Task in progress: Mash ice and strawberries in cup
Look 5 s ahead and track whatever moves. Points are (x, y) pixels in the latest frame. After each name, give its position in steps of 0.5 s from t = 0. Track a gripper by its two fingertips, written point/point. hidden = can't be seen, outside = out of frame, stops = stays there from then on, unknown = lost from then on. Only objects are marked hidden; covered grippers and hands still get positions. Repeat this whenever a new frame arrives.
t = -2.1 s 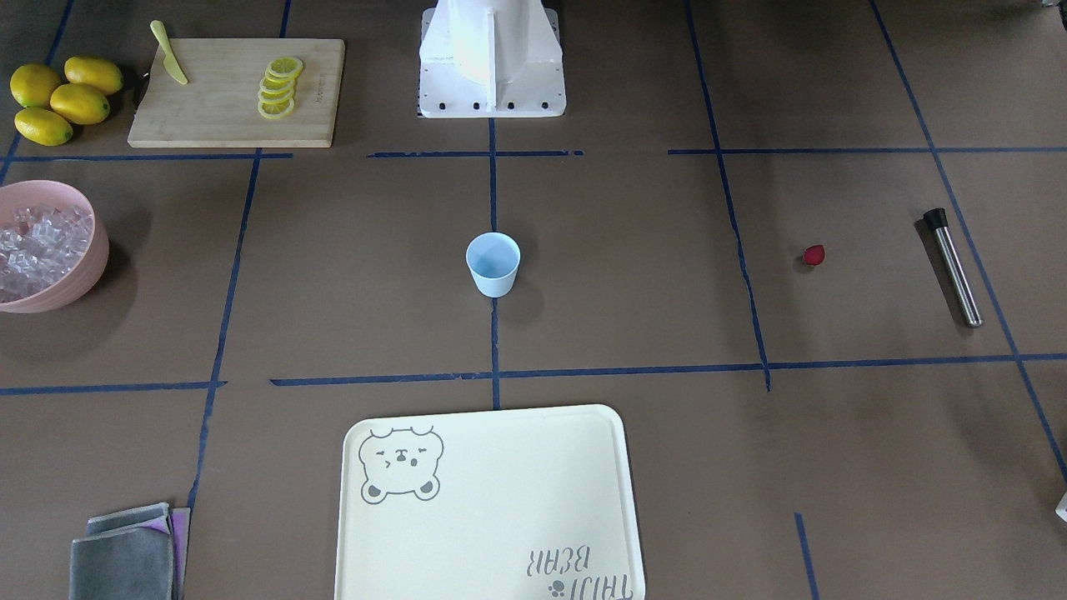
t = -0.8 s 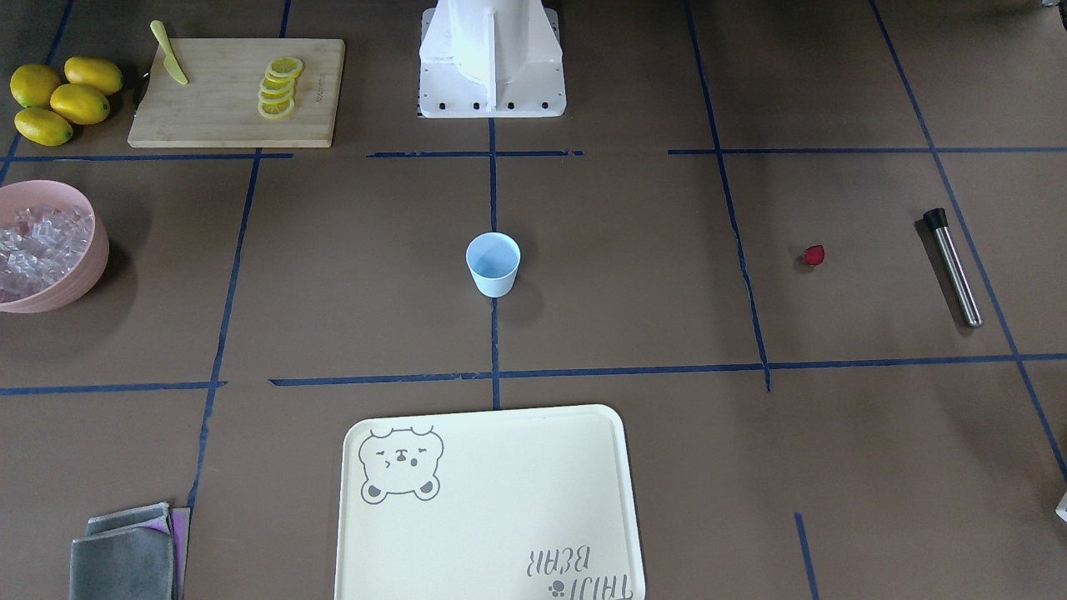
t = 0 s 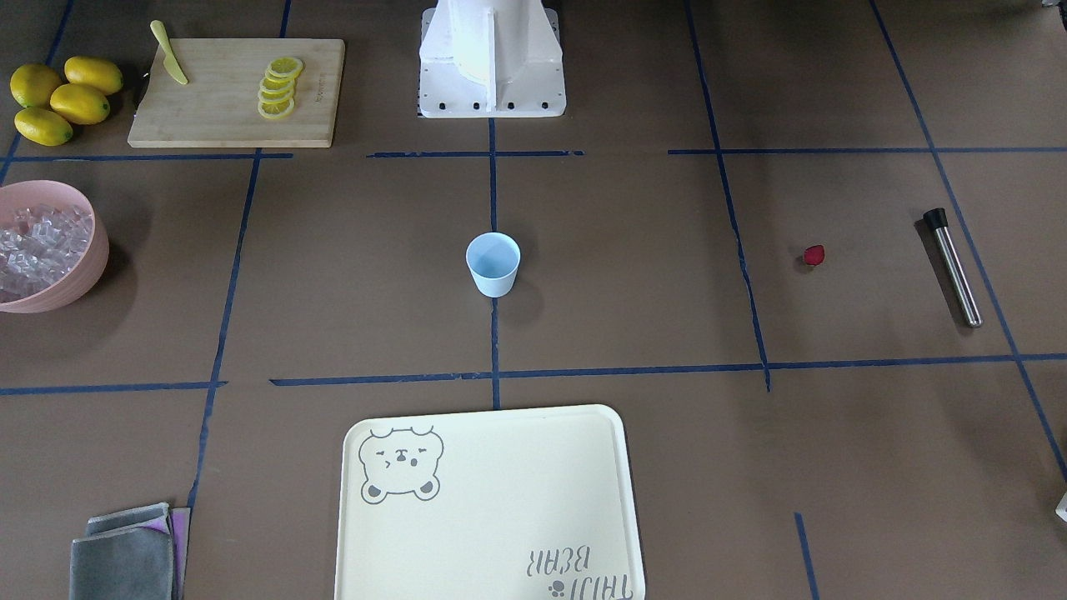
clear ice cube: (58, 243) (58, 243) (58, 243) (58, 243) (58, 243) (58, 243) (58, 243) (58, 243) (58, 243) (70, 244) (115, 247)
robot's right gripper: outside outside (57, 224)/(9, 201) (66, 233)/(22, 206) (71, 236)/(31, 211) (67, 239)/(30, 215) (62, 243)/(26, 219) (62, 246)/(30, 221) (62, 246)/(32, 222) (56, 241)/(43, 230) (60, 238)/(46, 228)

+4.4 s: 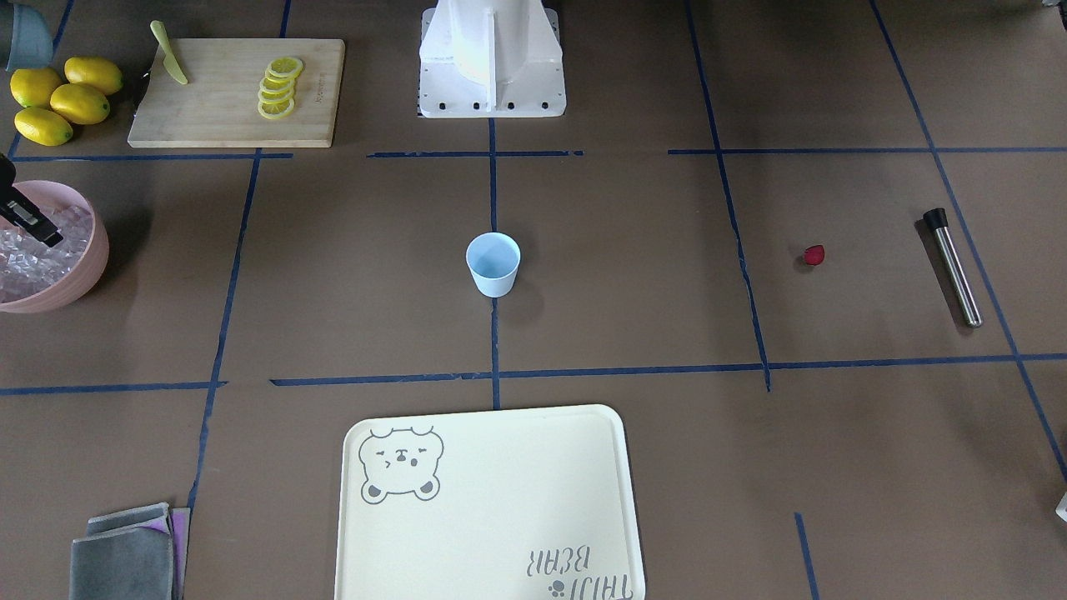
clear ice cube: (58, 243) (103, 247) (148, 250) (252, 243) (424, 224) (472, 233) (483, 250) hidden hidden hidden hidden
robot's left gripper: outside outside outside outside outside outside outside/(1065, 167) outside/(1064, 164) outside/(1062, 162) outside/(1052, 158) outside/(1050, 157)
robot's right gripper: (57, 242)/(41, 229) (59, 239)/(45, 229) (96, 245)/(82, 237) (268, 237)/(255, 230) (442, 216)/(427, 211) (501, 227)/(486, 222) (498, 241)/(482, 235) (502, 244)/(469, 232) (376, 238)/(332, 222) (170, 233)/(114, 228) (40, 229)/outside

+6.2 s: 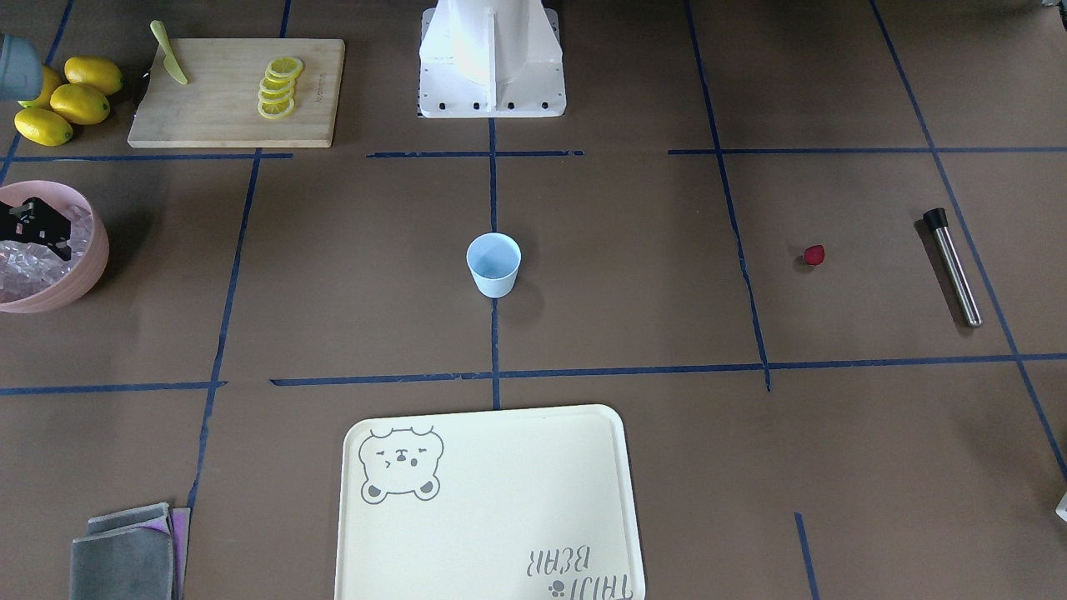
clear ice cube: (22, 262) (22, 262) (22, 262) (36, 259) (113, 246) (220, 242) (335, 240) (451, 239) (490, 248) (493, 261) (495, 273)
robot's right gripper: (66, 255)/outside (59, 249)/outside (53, 255)/(0, 264) (42, 261)/(25, 264) (108, 245)/(92, 248) (331, 221)/(317, 222) (473, 236)/(460, 235) (499, 238)/(486, 237) (513, 235)/(471, 233) (516, 231)/(462, 228) (387, 221)/(334, 219)

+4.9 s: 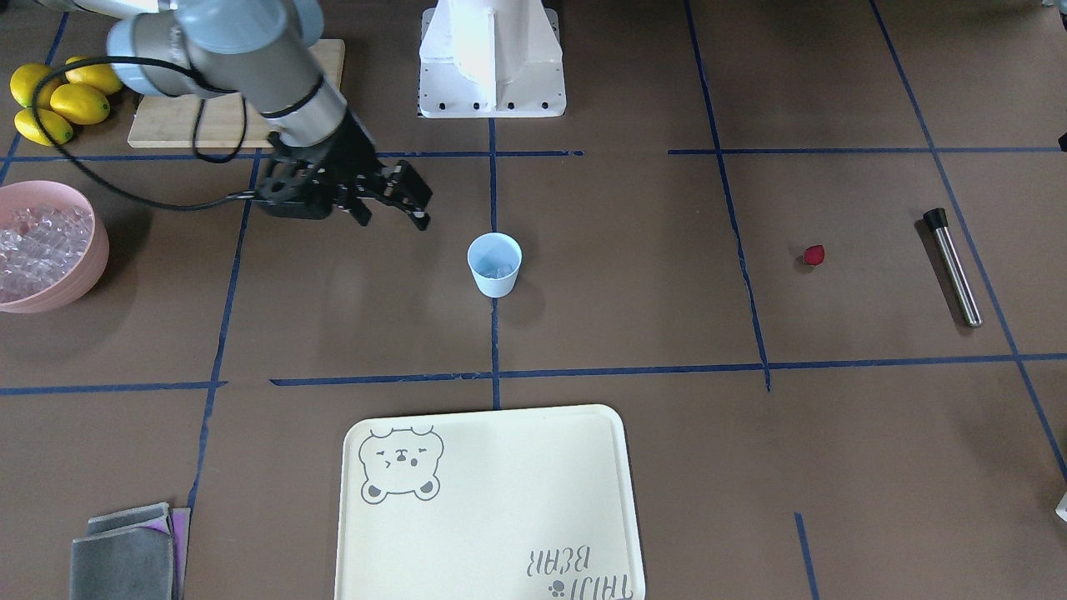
clear ice cube: (30, 248) (30, 248) (30, 248) (30, 248) (30, 248) (30, 248) (42, 248) (75, 245) (109, 243) (183, 238) (371, 225)
robot's right gripper: (415, 222)/(361, 219) (223, 220)/(166, 219) (96, 213)/(33, 217) (45, 217)/outside (36, 225)/outside (45, 226)/outside (41, 229)/outside (28, 234)/(12, 237) (48, 233)/(32, 236) (205, 231)/(190, 233) (392, 215)/(378, 216)

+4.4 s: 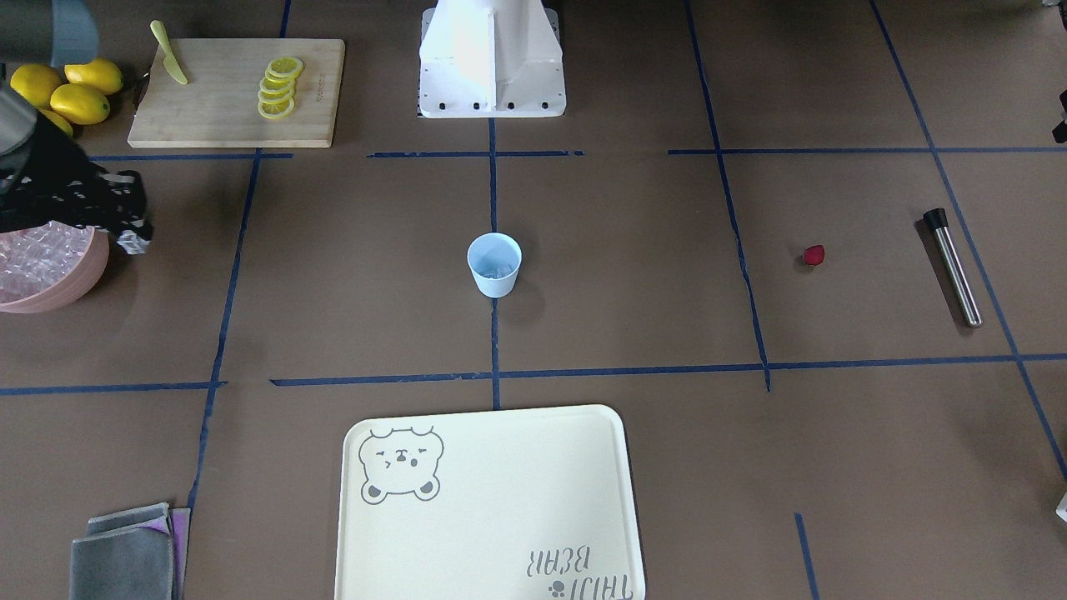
clear ice cube: (133, 242) (322, 229) (421, 231) (458, 243) (494, 256) (495, 269) stops
robot's left gripper: outside/(1060, 139) outside/(1060, 139) outside/(1060, 139) outside/(1060, 138) outside/(1059, 137) outside/(1059, 137) outside/(1050, 140) (987, 183)/(925, 175) (878, 228)/(819, 225) (847, 275)/(794, 271) (852, 267)/(800, 265)
robot's right gripper: (150, 234)/(135, 237) (347, 214)/(333, 216) (485, 225)/(471, 225) (509, 228)/(495, 228) (514, 229)/(490, 228) (514, 228)/(483, 227) (378, 222)/(324, 218) (202, 216)/(144, 216) (177, 217)/(119, 218) stops

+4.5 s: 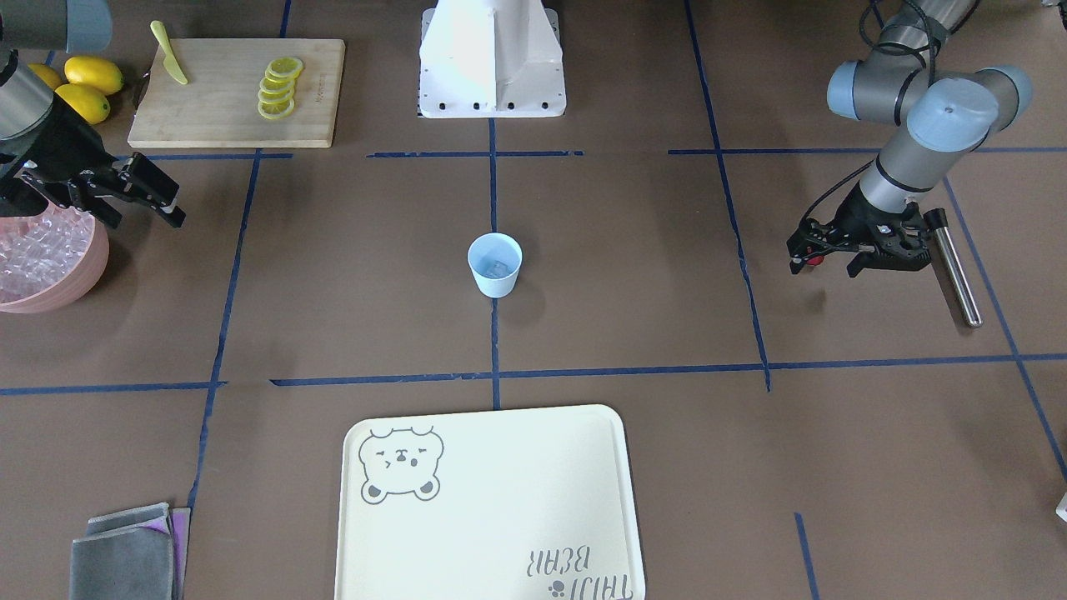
red strawberry: (812, 255) (812, 255) (812, 255) (812, 255) (811, 255) (750, 248) (627, 233) (529, 222) (513, 226) (499, 237) (493, 263)
robot's left gripper: (847, 275)/(794, 271) (852, 267)/(800, 265) (852, 262)/(801, 260) (842, 259)/(791, 256) (825, 261)/(796, 259) (776, 253)/(760, 250) (625, 236)/(609, 232) (519, 234)/(500, 229) (502, 237)/(484, 232) (504, 239)/(481, 233) (522, 244)/(479, 232)

